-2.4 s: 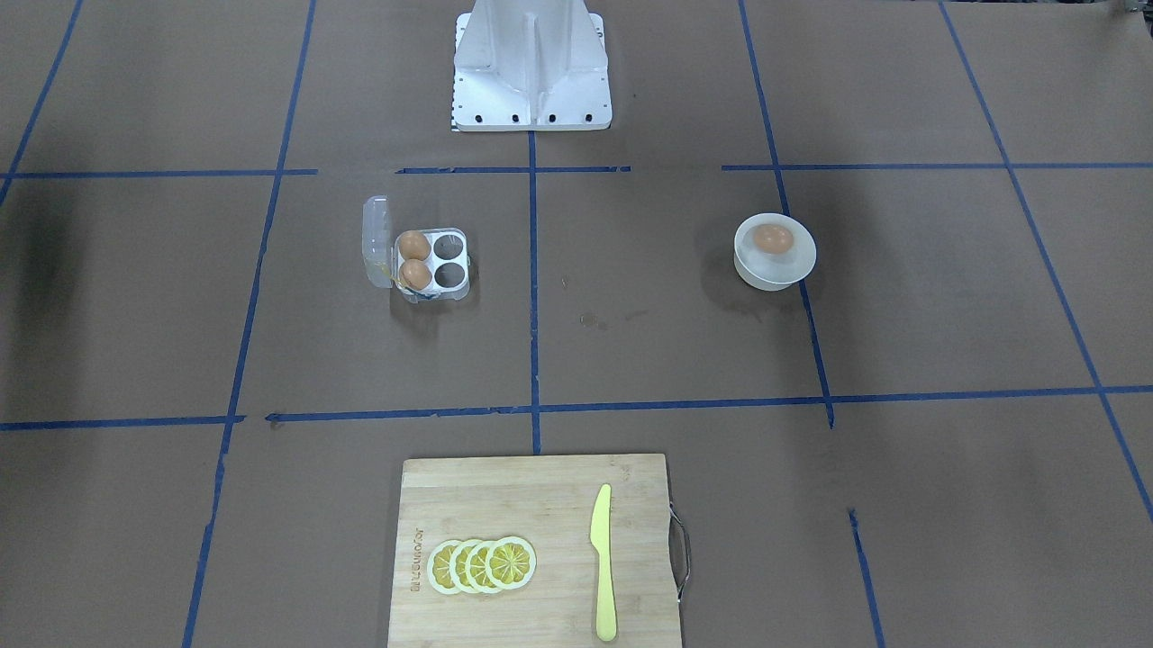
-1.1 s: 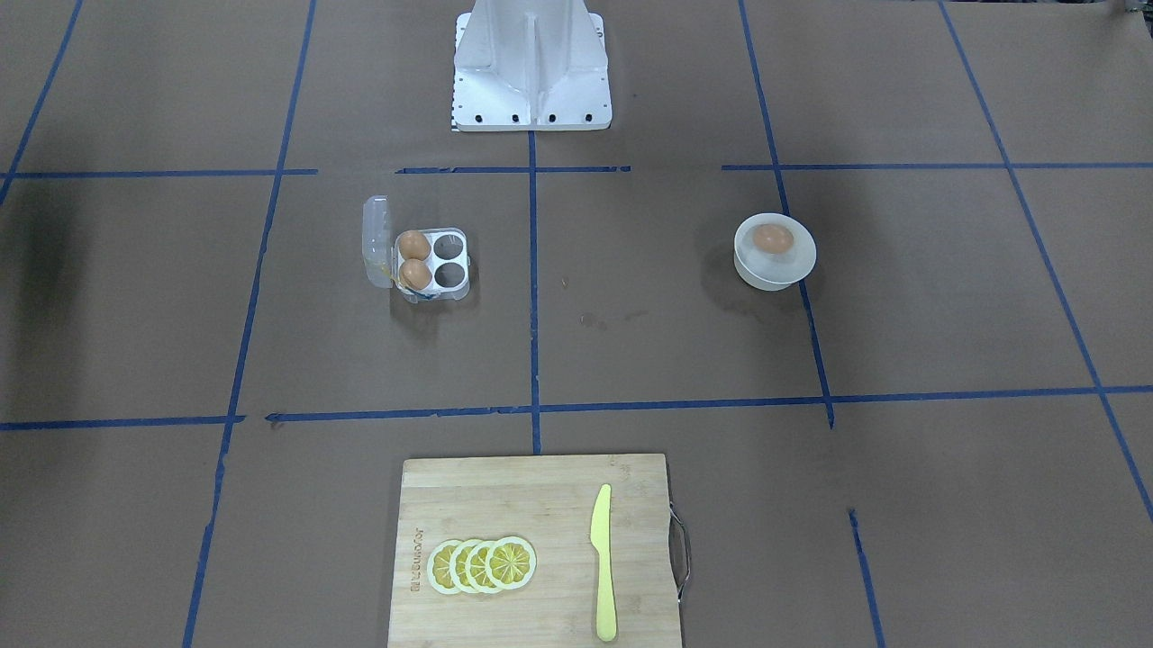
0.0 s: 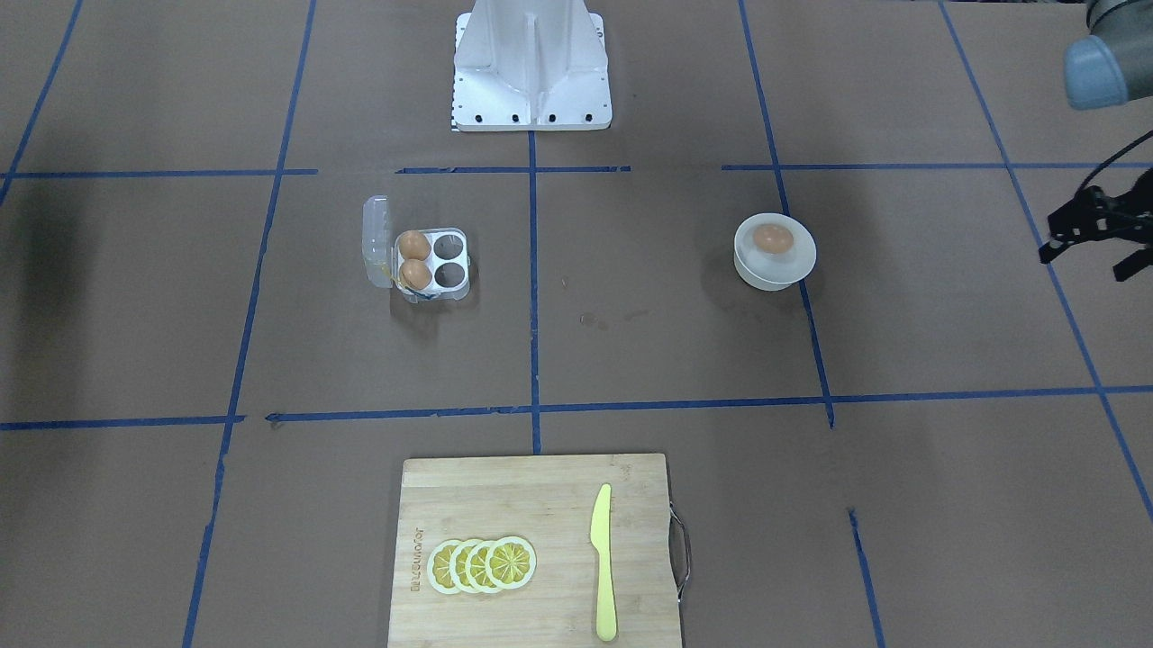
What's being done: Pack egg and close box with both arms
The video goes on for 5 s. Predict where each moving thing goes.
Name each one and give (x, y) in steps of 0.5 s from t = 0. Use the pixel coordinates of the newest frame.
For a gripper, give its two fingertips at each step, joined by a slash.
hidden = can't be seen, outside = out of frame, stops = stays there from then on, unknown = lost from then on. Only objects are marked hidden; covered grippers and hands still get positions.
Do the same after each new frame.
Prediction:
robot's left gripper: (1116, 274)/(1046, 258) (915, 265)/(858, 275) (819, 243)/(773, 272) (805, 224)/(763, 259) (804, 221)/(770, 252) (796, 227)/(765, 256) (794, 228)/(765, 255) stops

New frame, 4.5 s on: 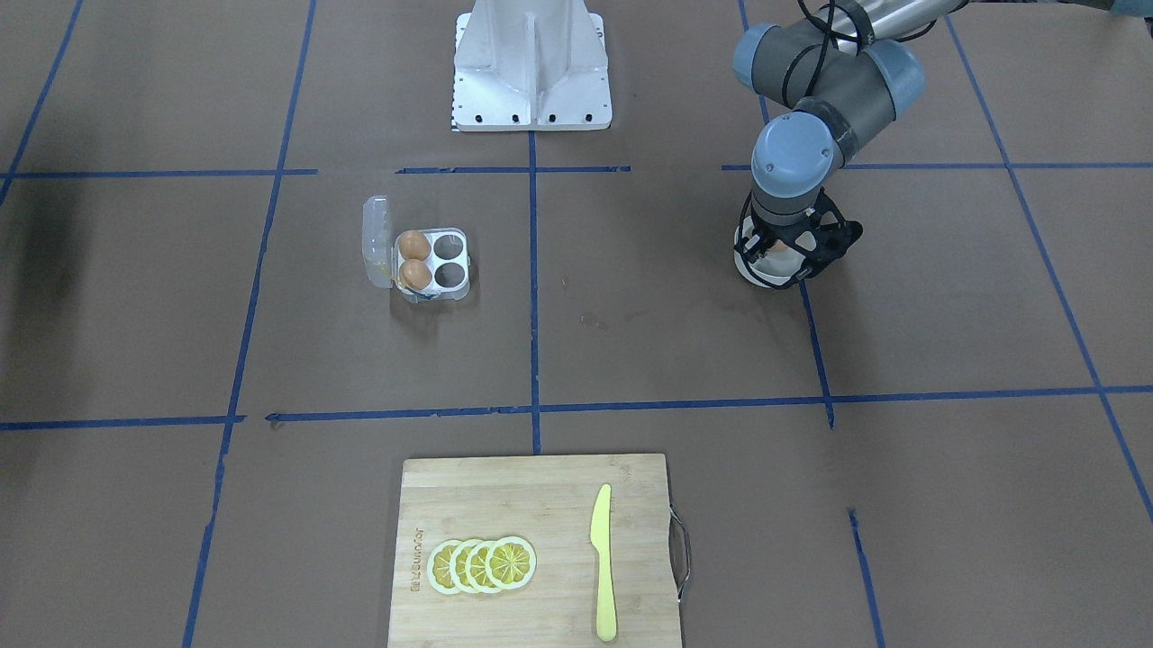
brown egg: (773, 238) (773, 238) (758, 239) (703, 244) (648, 248) (553, 244) (478, 242) (463, 246) (449, 250) (447, 244) (445, 239)
robot's left gripper: (789, 227)/(761, 252) (786, 229)/(761, 251) (789, 216)/(765, 238) (759, 213)/(732, 235) (663, 240)/(629, 251) (547, 246)/(510, 243) (487, 248)/(452, 240) (470, 253)/(436, 244) (463, 255)/(429, 246) (459, 248)/(426, 239) (458, 244)/(425, 235)

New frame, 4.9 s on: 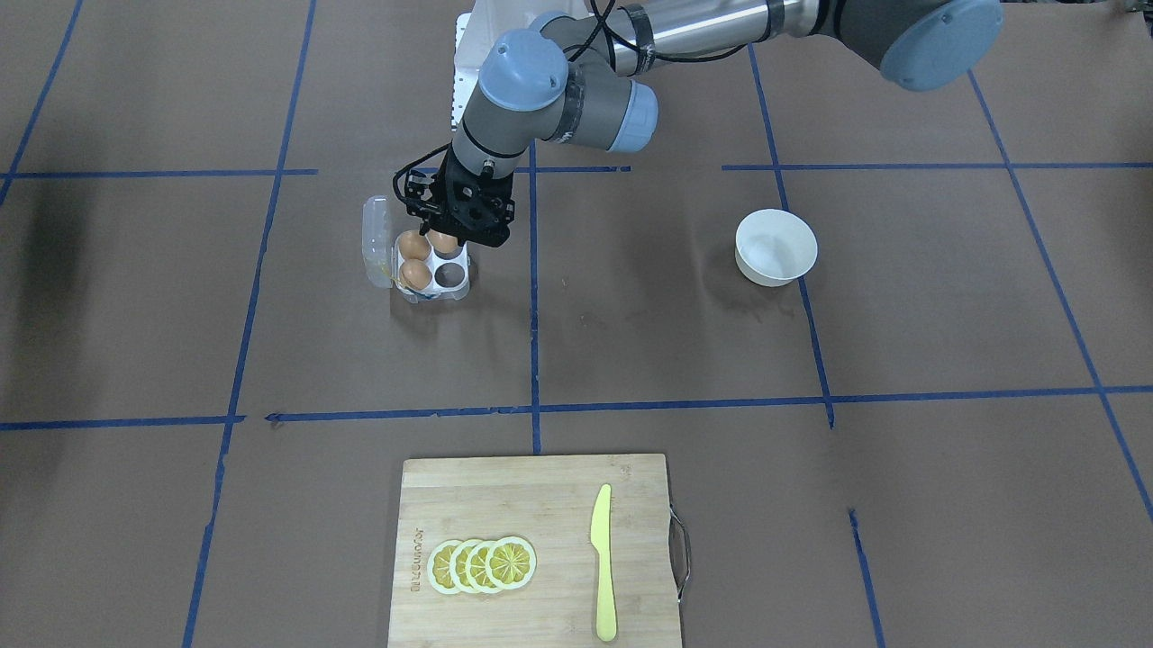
robot's left gripper: (458, 244)/(425, 235) (464, 245)/(424, 234) (474, 245)/(419, 230) (548, 248)/(495, 236) (709, 281)/(652, 267) (870, 308)/(807, 289) (917, 321)/(852, 301) (981, 336)/(911, 315) outside/(1082, 326) outside outside
robot's right gripper: outside outside outside outside (98, 309)/(35, 317) (242, 303)/(234, 304) (392, 266)/(392, 266) (438, 232)/(437, 232) (277, 290)/(239, 292) (26, 314)/outside outside

